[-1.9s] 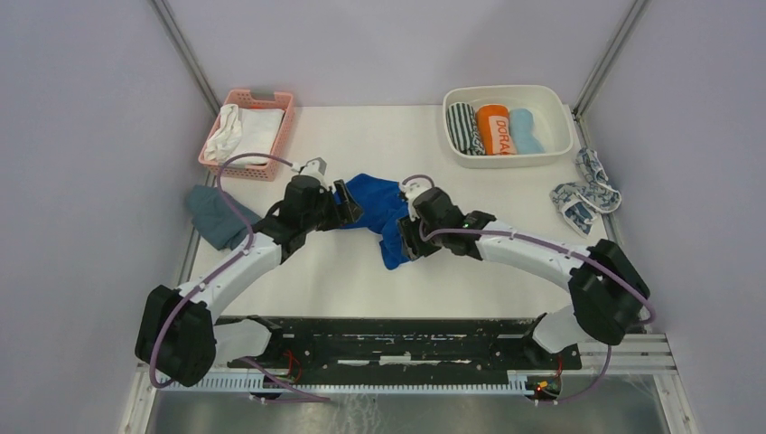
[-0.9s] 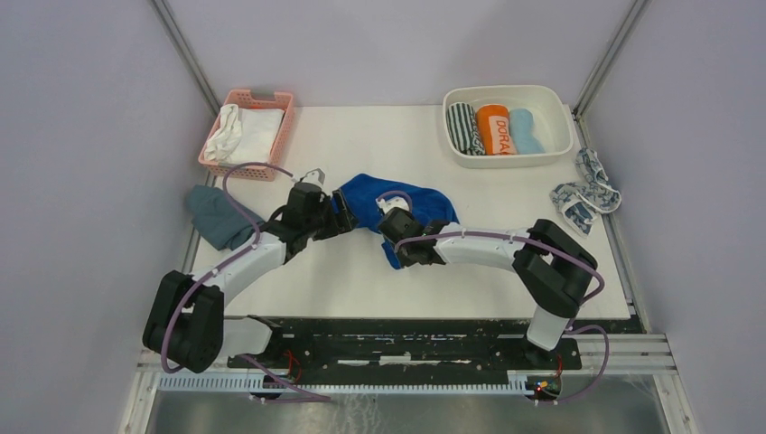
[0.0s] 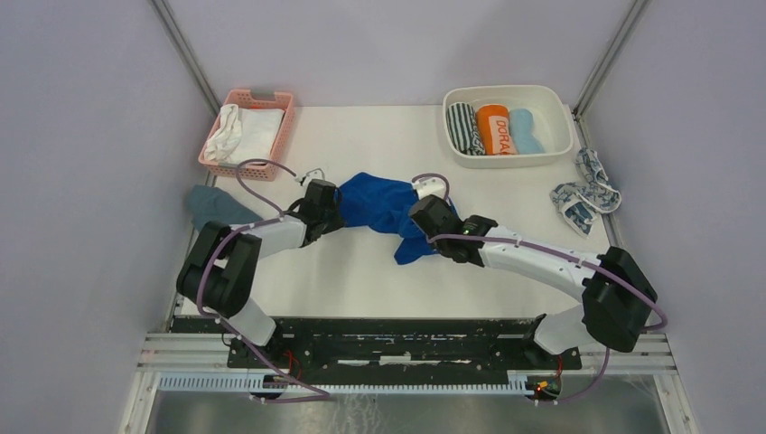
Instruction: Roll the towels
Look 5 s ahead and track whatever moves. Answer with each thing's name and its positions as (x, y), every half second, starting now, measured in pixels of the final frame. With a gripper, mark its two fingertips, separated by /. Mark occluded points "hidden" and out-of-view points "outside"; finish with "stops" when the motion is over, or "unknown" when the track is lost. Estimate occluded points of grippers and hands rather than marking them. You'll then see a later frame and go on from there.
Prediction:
blue towel: (394, 212) (388, 215) (396, 213) (401, 227) (402, 237) stops
robot's left gripper: (336, 221)/(342, 219) (301, 164)/(301, 164) (307, 177)/(307, 177) (287, 196)/(287, 196) (302, 191)/(319, 188) (310, 220)/(324, 214) (313, 221)/(322, 215) (319, 223)/(325, 219) (321, 217)/(326, 214) (325, 224)/(326, 222) (316, 200)/(316, 200)
robot's right gripper: (438, 230)/(438, 230) (496, 200)/(496, 200) (499, 195)/(499, 195) (502, 197)/(502, 197) (496, 187)/(501, 187) (481, 206)/(494, 206) (474, 215)/(489, 215) (473, 214)/(488, 214) (473, 215)/(488, 215) (474, 214)/(489, 215) (490, 212)/(504, 214)

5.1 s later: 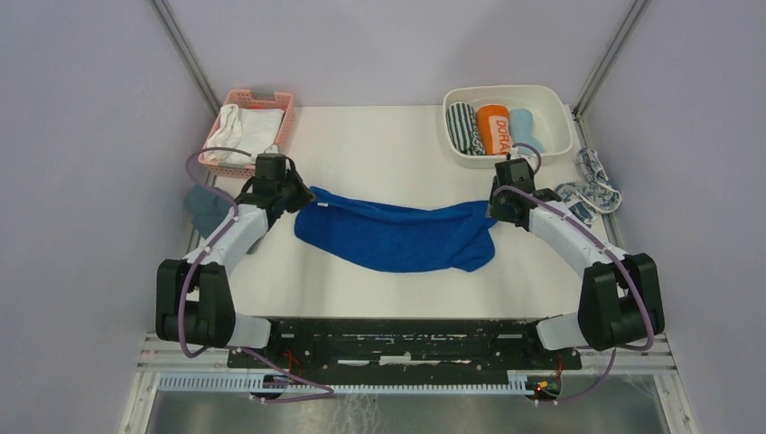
blue towel: (396, 235) (395, 234) (394, 234) (393, 232) (399, 175) (389, 204) (398, 217) (404, 226) stops
robot's left gripper: (314, 196)/(314, 196) (312, 199)/(312, 199) (311, 200)/(311, 200) (307, 192)/(307, 192) (264, 139)/(264, 139) (236, 163)/(236, 163) (294, 186)/(294, 186) (307, 167)/(307, 167) (302, 185)/(302, 185) (299, 226)/(299, 226) (303, 246)/(303, 246)
robot's right gripper: (493, 212)/(507, 214) (496, 202)/(508, 206) (493, 201)/(499, 203) (498, 203)/(498, 203) (535, 151)/(535, 151) (545, 169)/(545, 169) (509, 188)/(509, 188) (510, 161)/(510, 161) (510, 183)/(510, 183) (513, 224)/(513, 224) (511, 238)/(511, 238)

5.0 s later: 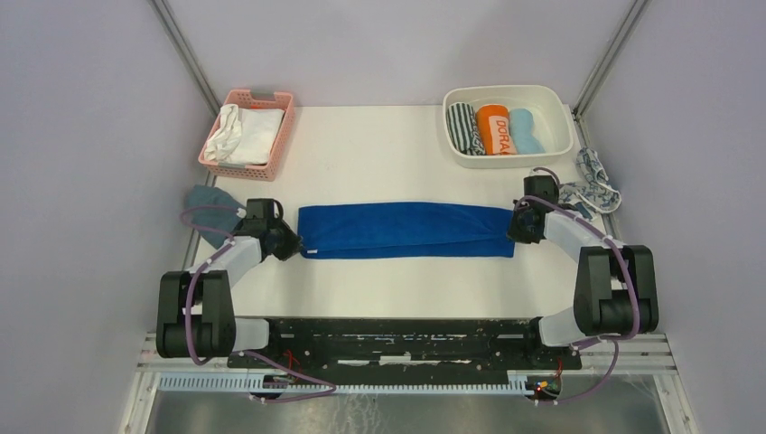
robot's left gripper: (303, 246)/(303, 246) (300, 237)/(300, 237) (301, 253)/(301, 253) (297, 239)/(297, 239) (299, 254)/(299, 254) (297, 252)/(297, 252) (288, 255)/(295, 248) (340, 221)/(356, 218) (354, 244)/(366, 243) stops
robot's right gripper: (511, 238)/(511, 238) (515, 231)/(515, 231) (511, 248)/(511, 248) (516, 233)/(516, 233) (515, 259)/(515, 259) (511, 242)/(525, 249) (505, 232)/(517, 237) (508, 227)/(515, 231) (512, 230)/(512, 230) (515, 221)/(515, 221) (511, 206)/(514, 209)

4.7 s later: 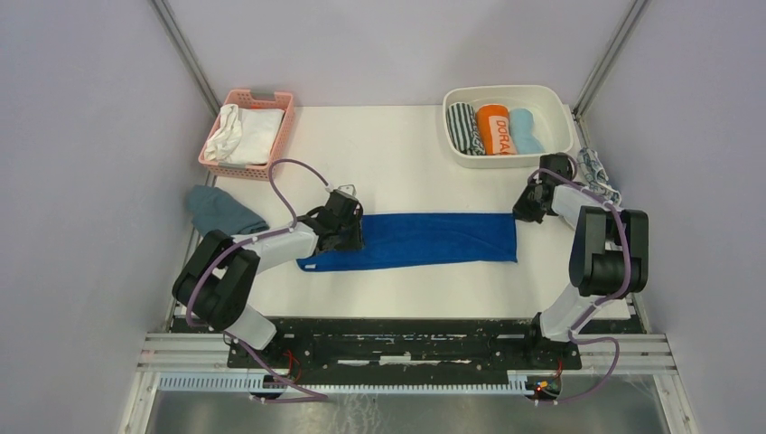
blue towel: (406, 241) (405, 241) (405, 241) (405, 240) (404, 239) (399, 241) (396, 242) (395, 243) (394, 243) (397, 243) (421, 240)
robot's left gripper: (353, 245)/(362, 244) (353, 244)/(366, 243) (353, 245)/(366, 244) (353, 245)/(366, 244) (350, 245)/(366, 244) (327, 243)/(345, 239) (309, 252)/(324, 244) (306, 238)/(325, 228) (287, 217)/(313, 211) stops
robot's right gripper: (514, 215)/(514, 215) (509, 215)/(514, 219) (509, 223)/(509, 223) (511, 210)/(511, 210) (510, 211)/(516, 214) (490, 234)/(497, 238) (499, 245)/(506, 251) (504, 228)/(516, 235) (496, 234)/(509, 237) (496, 235)/(496, 235) (540, 228)/(540, 228)

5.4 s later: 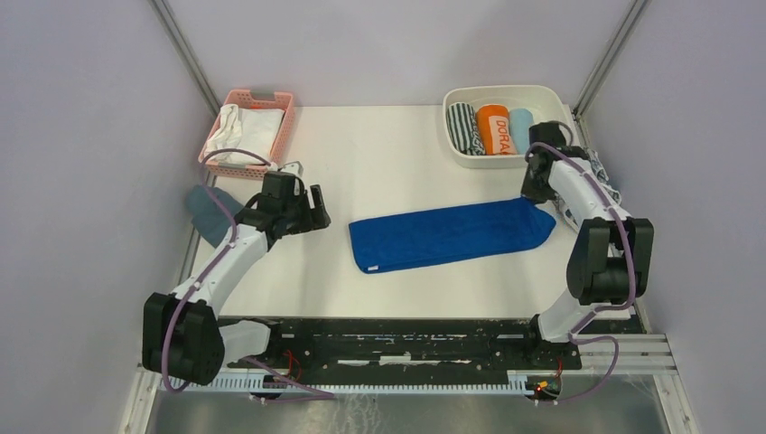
blue towel: (451, 234) (429, 236) (416, 239) (412, 241) (410, 243) (409, 243) (408, 241) (409, 240) (395, 242) (382, 245) (378, 237)
robot's left gripper: (304, 225)/(329, 220) (332, 243)/(351, 236) (350, 243)/(357, 241) (356, 244)/(356, 244) (358, 245)/(358, 245) (356, 246)/(358, 245) (334, 246)/(345, 243) (378, 241)/(383, 240) (345, 252)/(357, 250) (337, 226)/(346, 223) (333, 218)/(341, 215)
robot's right gripper: (532, 202)/(532, 202) (442, 212)/(442, 212) (395, 224)/(395, 224) (377, 232)/(377, 232) (366, 231)/(366, 231) (358, 239)/(361, 239) (392, 221)/(403, 223) (440, 231)/(449, 235) (442, 229)/(451, 234) (420, 210)/(426, 213) (426, 225)/(430, 228)

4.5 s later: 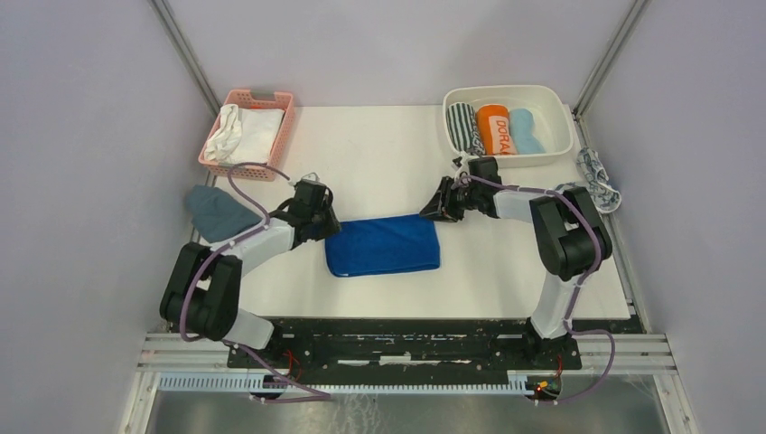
blue towel: (382, 246) (378, 237) (375, 230) (376, 224) (377, 218) stops
robot's left gripper: (334, 231)/(341, 228) (336, 209)/(346, 205) (348, 184)/(366, 181) (350, 224)/(362, 223) (354, 217)/(374, 218) (383, 249)/(394, 258) (377, 261)/(386, 268) (382, 261)/(395, 272) (393, 258)/(405, 271) (400, 261)/(401, 263) (406, 262)/(406, 262)
robot's right gripper: (421, 214)/(426, 217) (426, 229)/(430, 231) (420, 236)/(427, 237) (418, 240)/(423, 240) (421, 233)/(428, 233) (420, 234)/(427, 235) (414, 237)/(418, 237) (424, 232)/(428, 233) (431, 226)/(441, 228) (436, 229)/(448, 231) (438, 236)/(450, 238)

